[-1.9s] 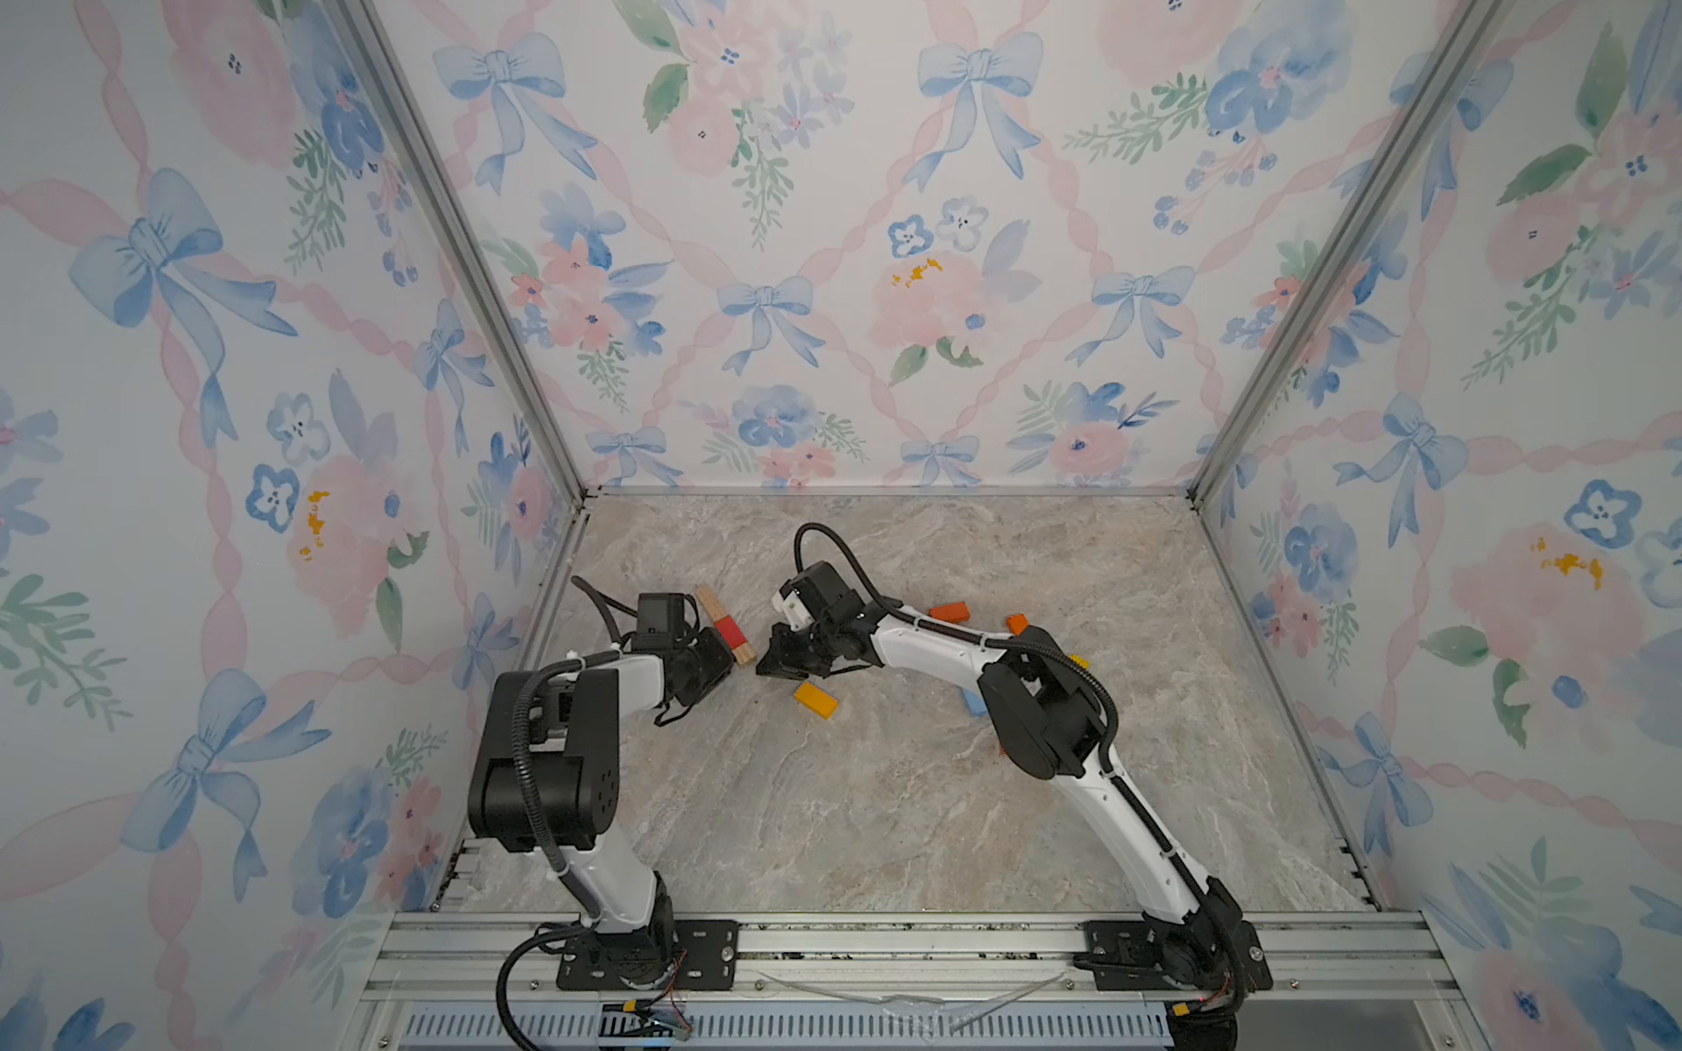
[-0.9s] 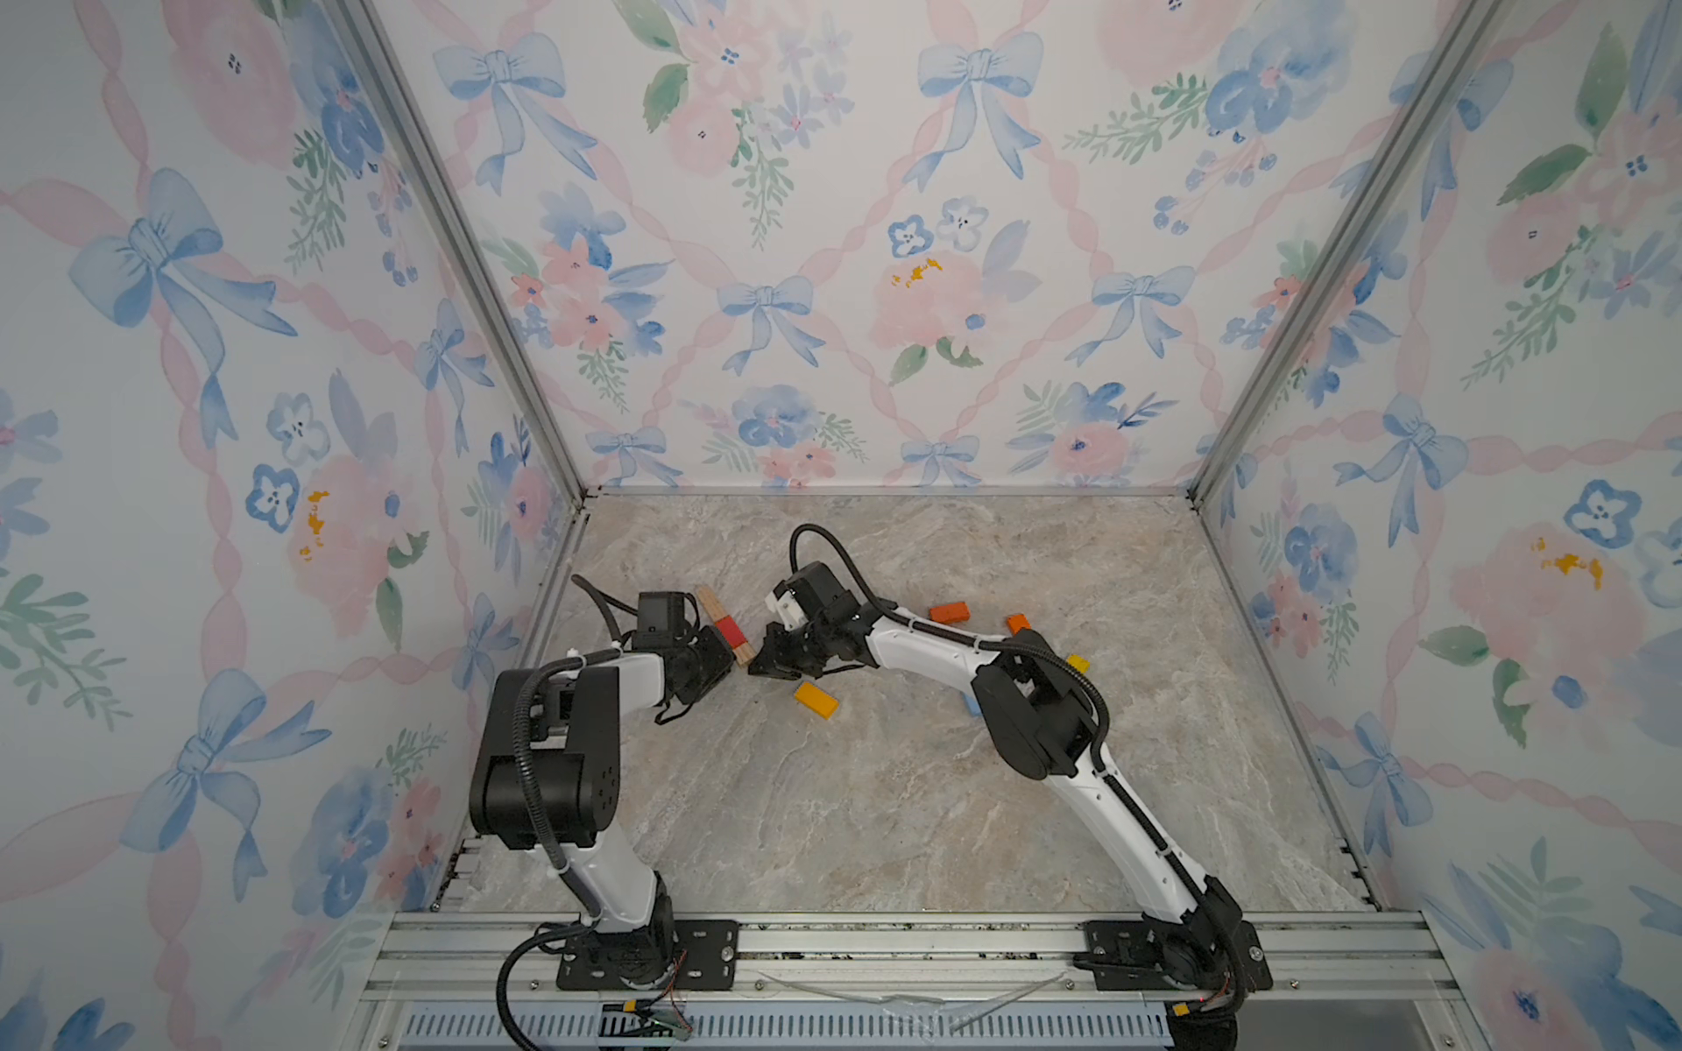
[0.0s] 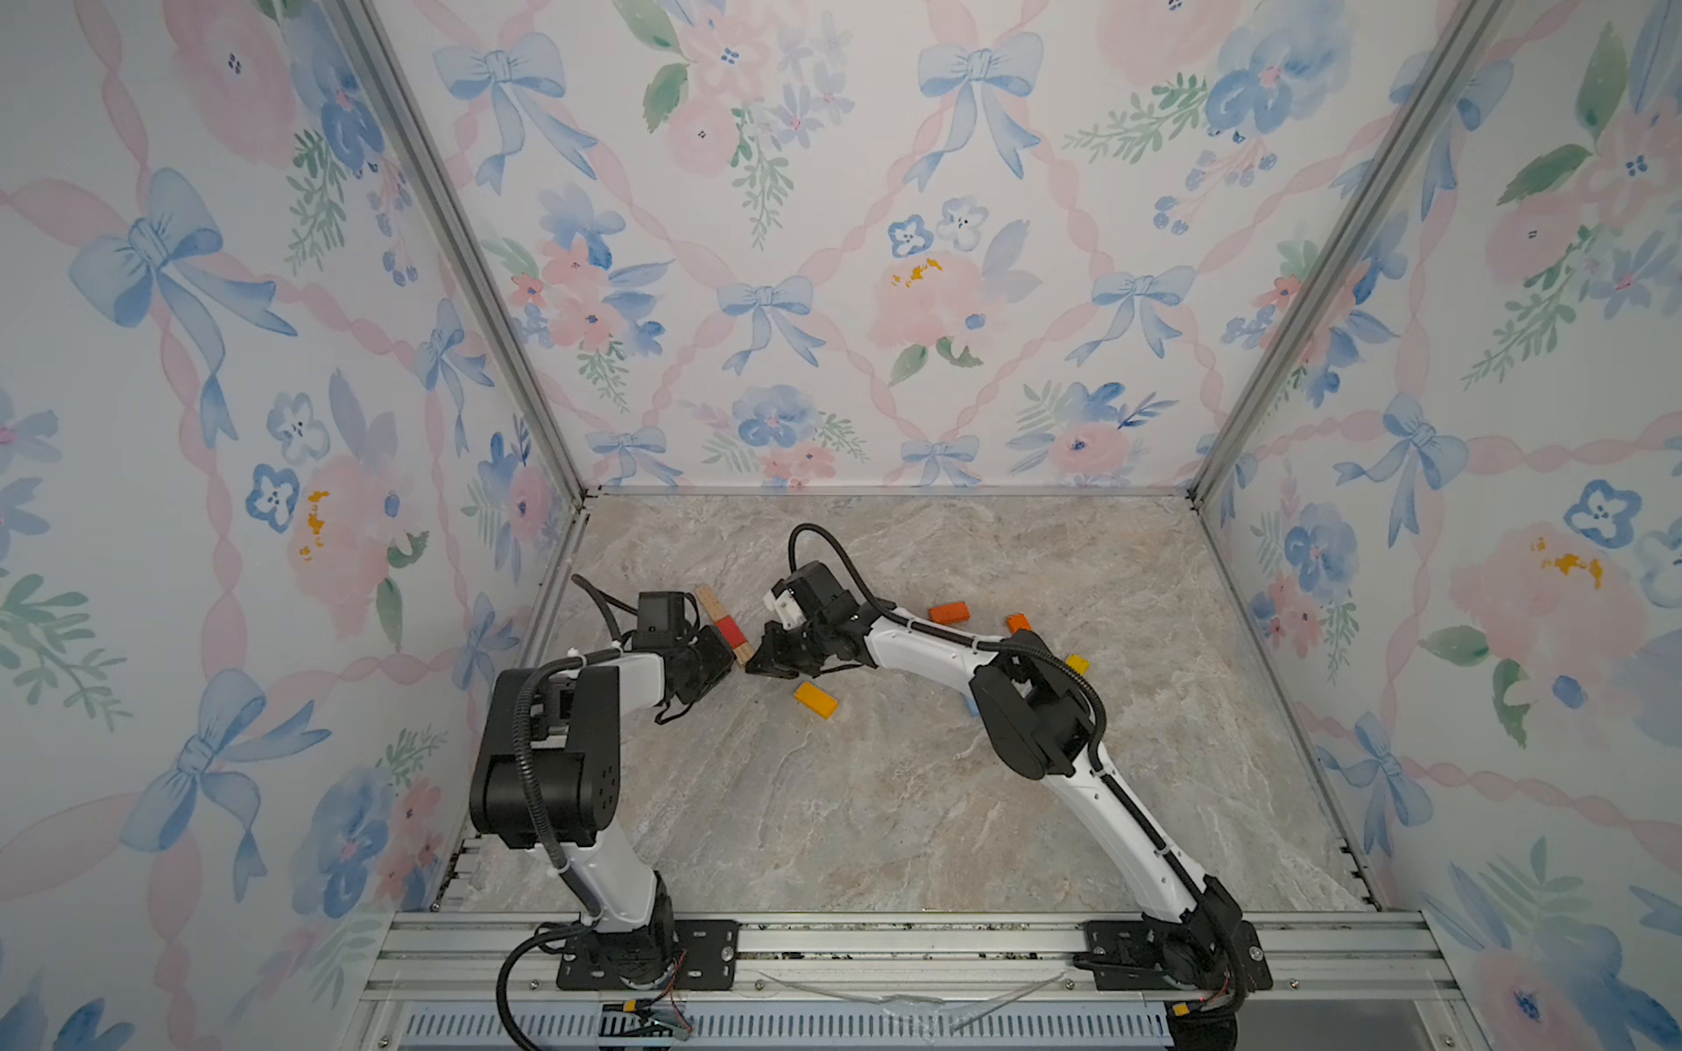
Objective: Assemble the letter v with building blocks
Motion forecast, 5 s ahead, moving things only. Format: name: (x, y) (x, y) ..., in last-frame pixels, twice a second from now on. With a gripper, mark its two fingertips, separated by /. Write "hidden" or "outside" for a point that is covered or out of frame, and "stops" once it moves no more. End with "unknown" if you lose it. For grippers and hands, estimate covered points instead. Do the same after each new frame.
robot's left gripper: (731, 663)/(731, 663) (731, 663)/(731, 663) (727, 667)/(727, 667) (715, 657)/(715, 657) (758, 668)/(772, 657) (796, 710)/(837, 686) (800, 718)/(837, 689) (798, 717)/(832, 691) (801, 709)/(831, 691) (798, 712)/(817, 706) (799, 711)/(816, 708)
robot's right gripper: (746, 671)/(747, 672) (745, 670)/(746, 671) (752, 677)/(752, 678) (762, 668)/(763, 668) (843, 599)/(844, 600) (898, 631)/(899, 631) (935, 632)/(936, 632) (947, 629)/(948, 630) (937, 638)/(938, 638) stops

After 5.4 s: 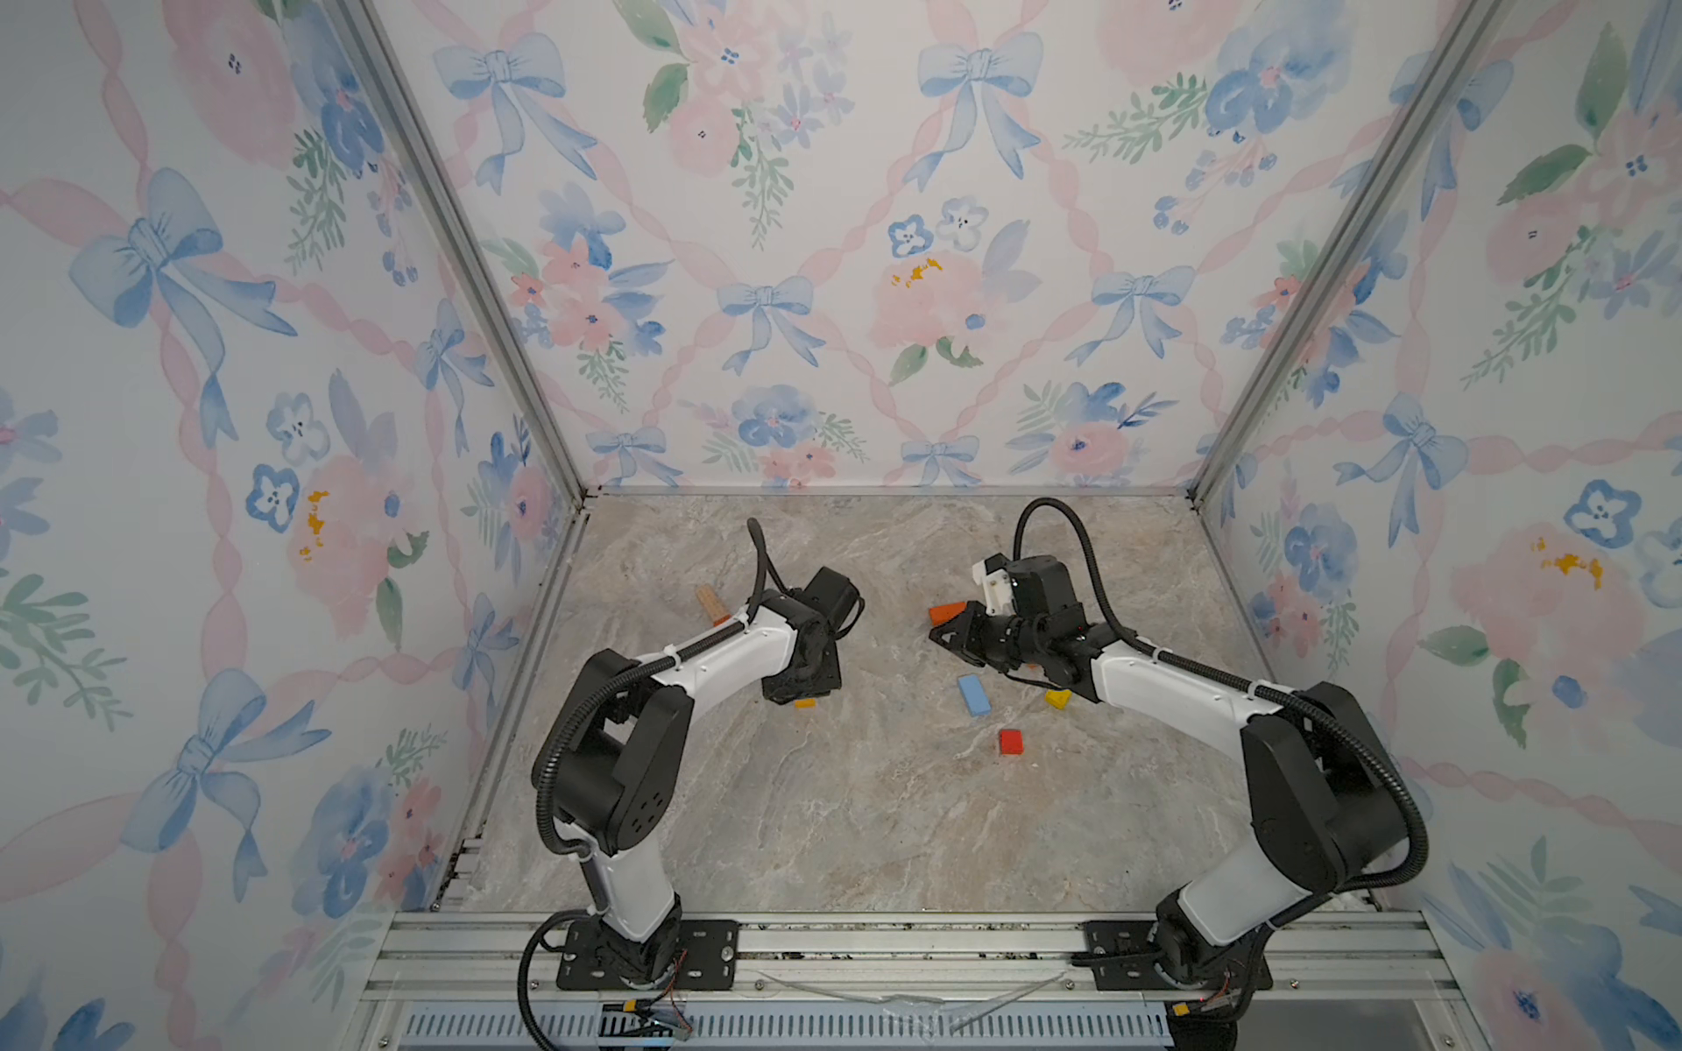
amber rectangular block: (802, 691) hidden hidden (776, 613) (774, 624) stops
robot's left gripper: (796, 691)/(813, 688) (787, 613)/(805, 613) (766, 594)/(782, 598) (773, 611)/(788, 617) (772, 624)/(786, 629) (771, 631)/(785, 637) (764, 631)/(791, 641) (766, 580)/(806, 594) (717, 584)/(759, 579) (690, 648)/(732, 635) (691, 675)/(728, 660)
robot's right gripper: (930, 635)/(931, 636) (924, 638)/(925, 638) (928, 638)/(929, 638) (931, 638)/(932, 638) (931, 638)/(932, 639) (931, 638)/(932, 638) (930, 637)/(931, 637) (917, 607)/(928, 612) (833, 583)/(858, 588) (778, 603)/(810, 605) (764, 604)/(794, 607)

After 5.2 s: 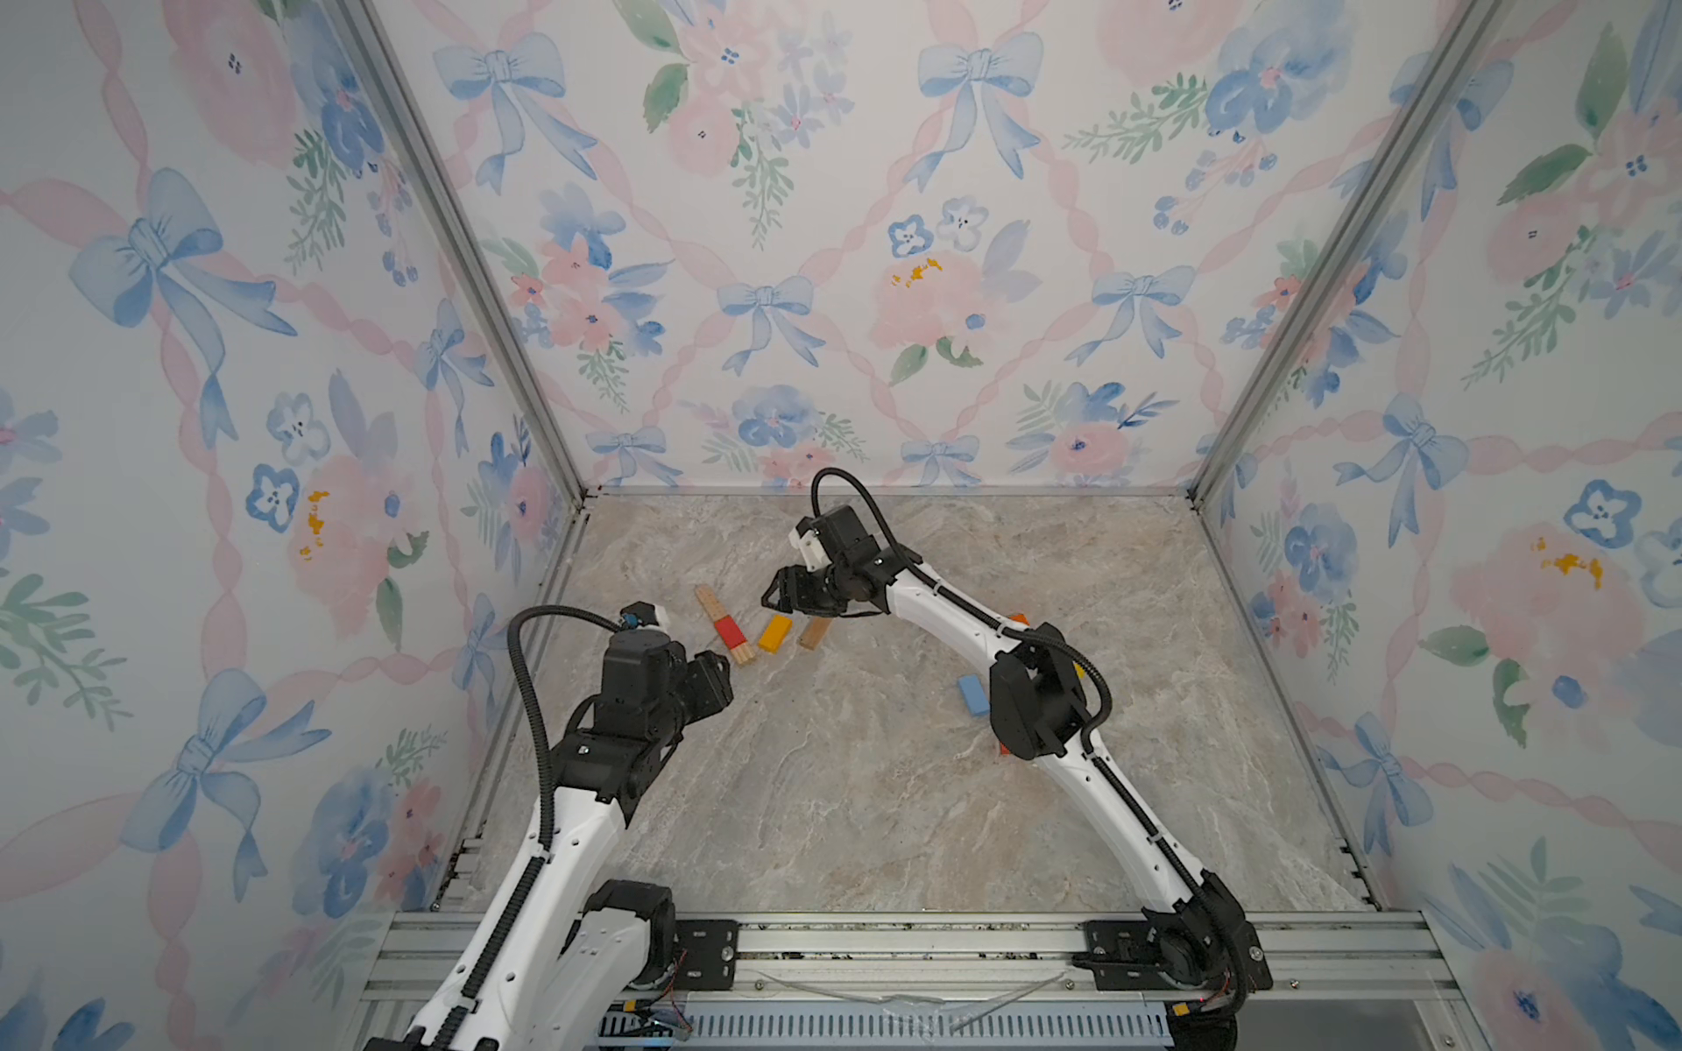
robot's right gripper: (761, 602)/(791, 605) (762, 605)/(791, 608) (760, 611)/(784, 613) (763, 617)/(786, 619) (770, 621)/(788, 621) (773, 625)/(788, 626) (777, 629)/(790, 629) (778, 633)/(794, 633) (787, 640)/(795, 640) (778, 647)/(779, 647) (777, 653)/(777, 653)

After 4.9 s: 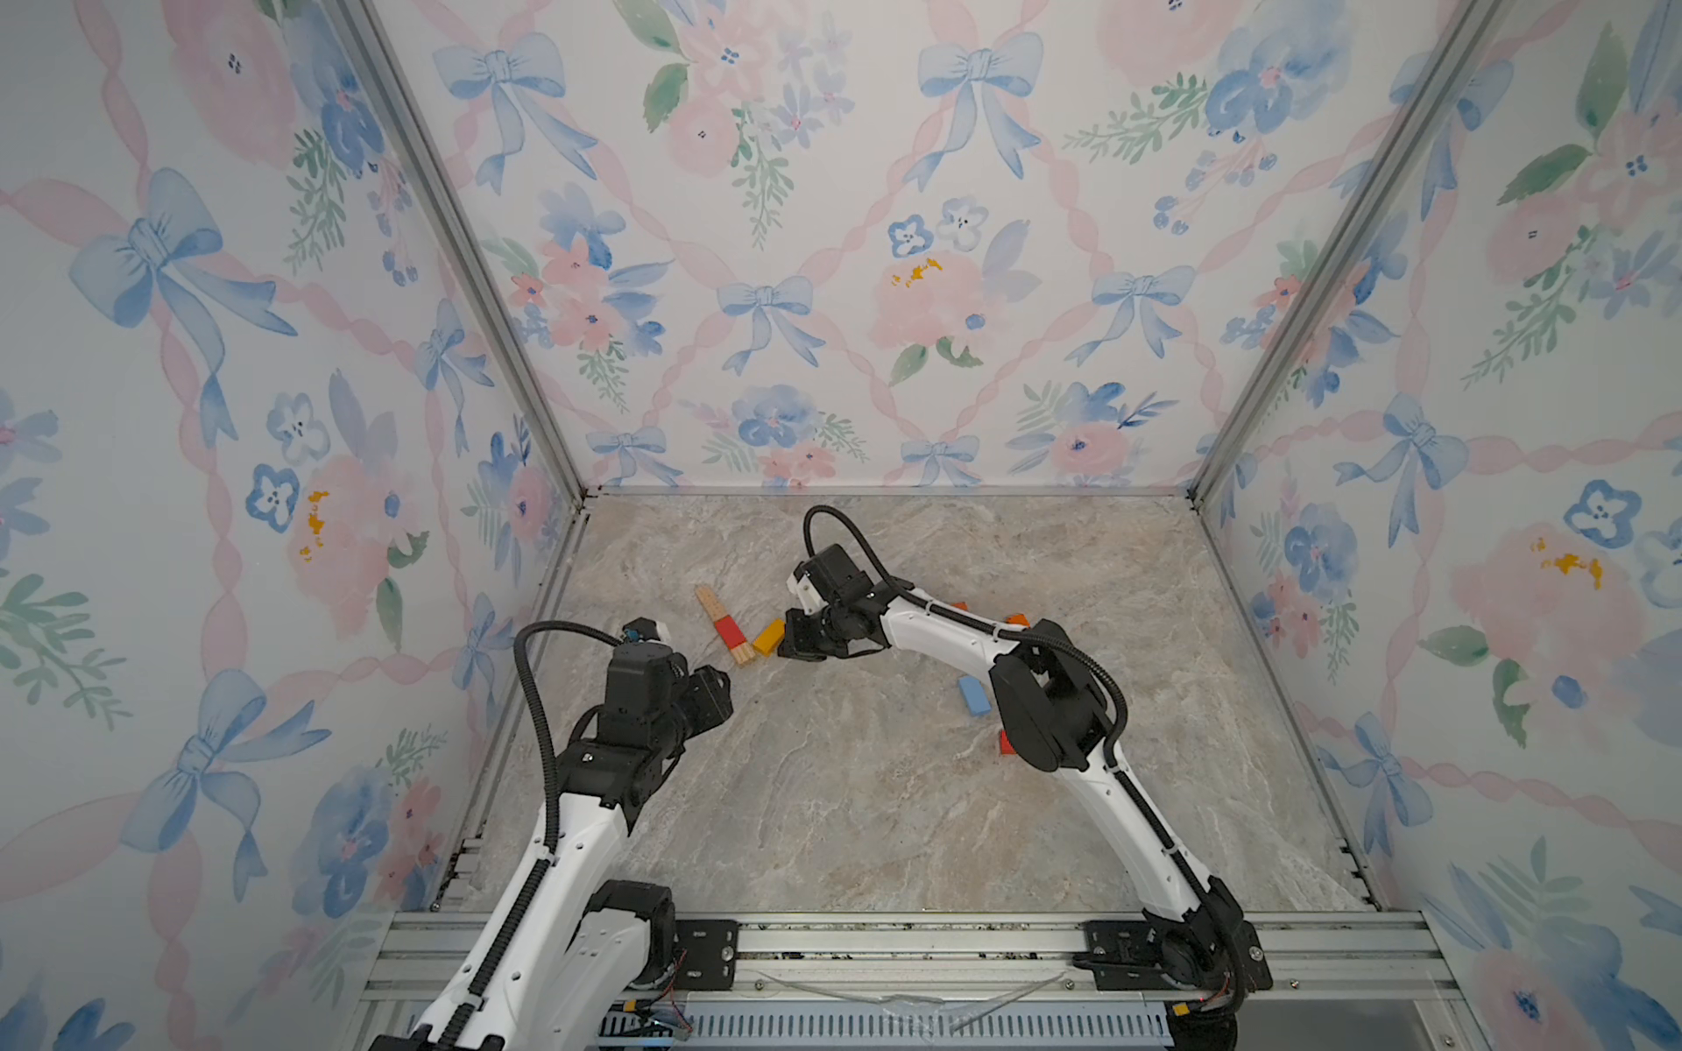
robot's right gripper: (777, 652)/(778, 653) (770, 647)/(771, 647) (771, 651)/(772, 651) (771, 630)/(776, 630) (764, 599)/(783, 600) (768, 608)/(792, 610) (767, 611)/(792, 614) stops

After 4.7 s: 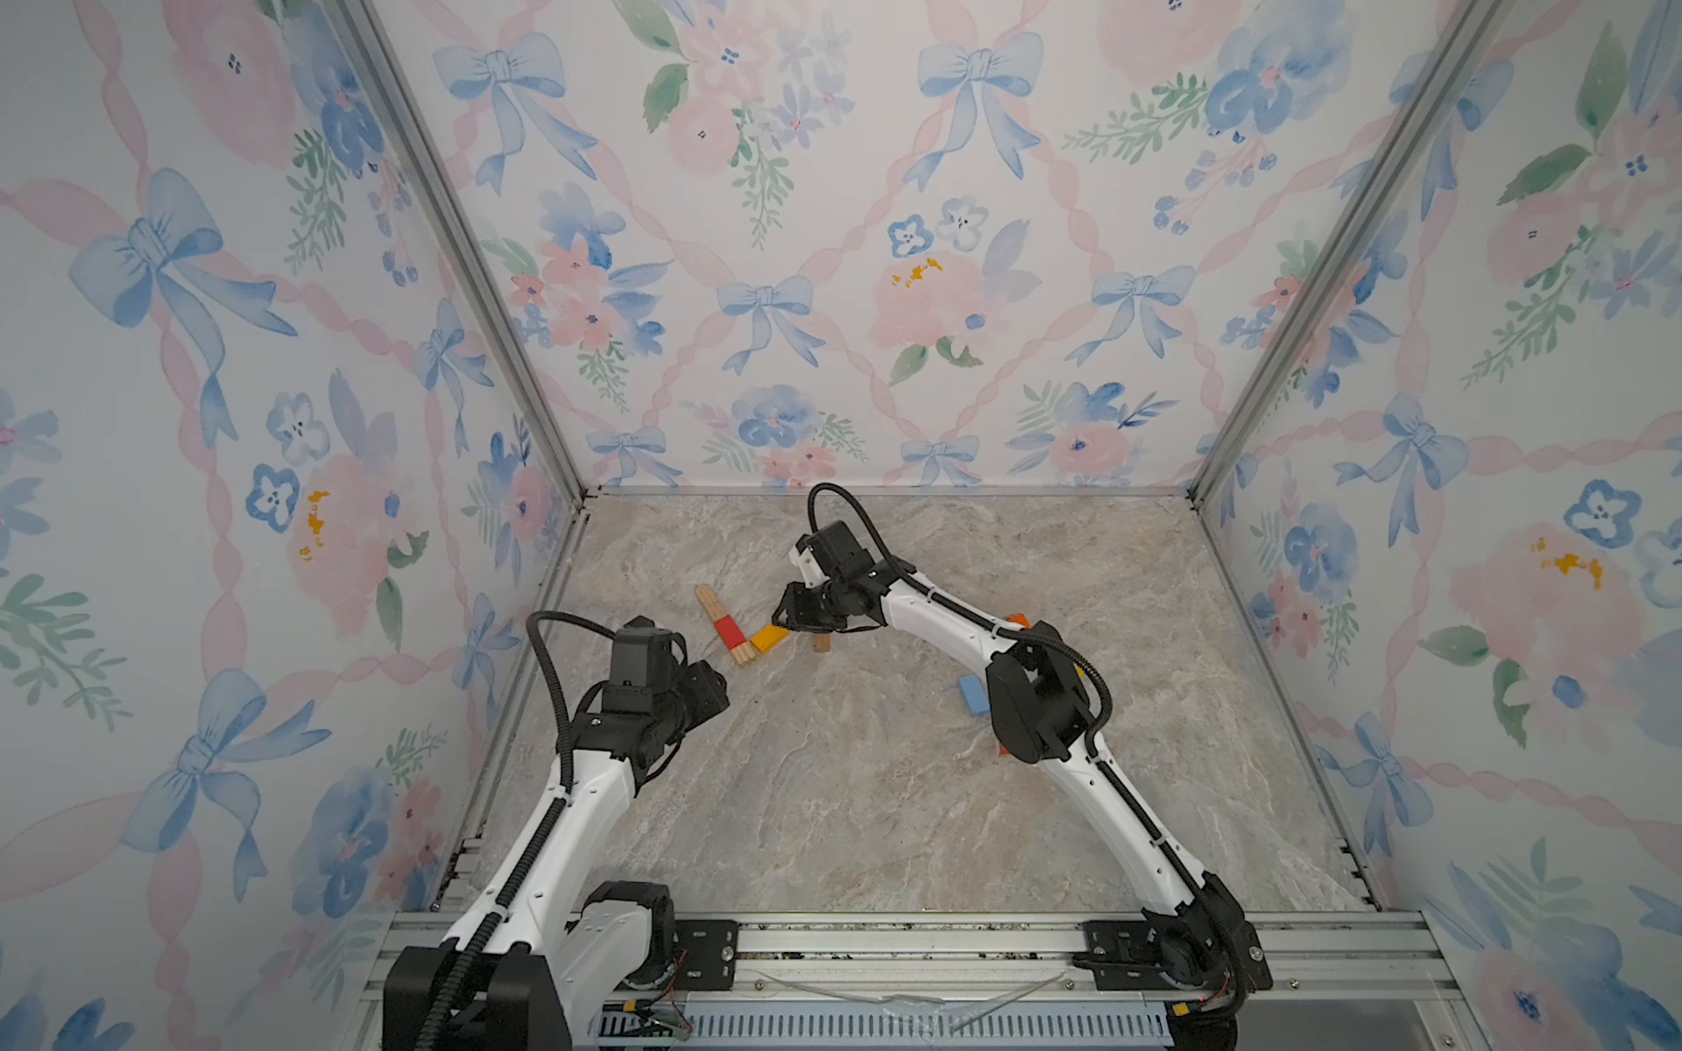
robot's right gripper: (771, 621)/(786, 622) (773, 621)/(784, 622) (774, 622)/(783, 623) (774, 624)/(780, 625) (767, 622)/(789, 625) (768, 598)/(786, 599) (751, 695)/(751, 695) (749, 685)/(749, 685) (747, 672)/(748, 672) stops

